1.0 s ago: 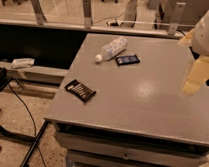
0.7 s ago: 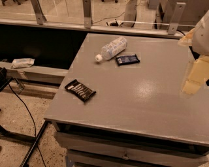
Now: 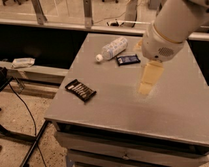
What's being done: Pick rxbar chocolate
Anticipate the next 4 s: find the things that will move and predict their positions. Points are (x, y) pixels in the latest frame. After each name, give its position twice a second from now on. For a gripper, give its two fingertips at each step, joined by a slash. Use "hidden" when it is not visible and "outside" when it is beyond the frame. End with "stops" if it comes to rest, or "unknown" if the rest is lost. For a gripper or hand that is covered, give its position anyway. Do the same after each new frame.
black chocolate rxbar: (80, 91) (80, 91) (80, 91) (80, 91) (80, 91) (80, 90) (82, 89) (85, 87) (87, 85)
robot gripper: (143, 97)/(134, 50) (109, 99)/(102, 55) (91, 102)/(86, 61) (81, 105)/(79, 66) (79, 108)/(78, 69) (80, 104)/(80, 79) (83, 100)/(83, 81) (86, 95)/(87, 81) (90, 90)/(91, 81)

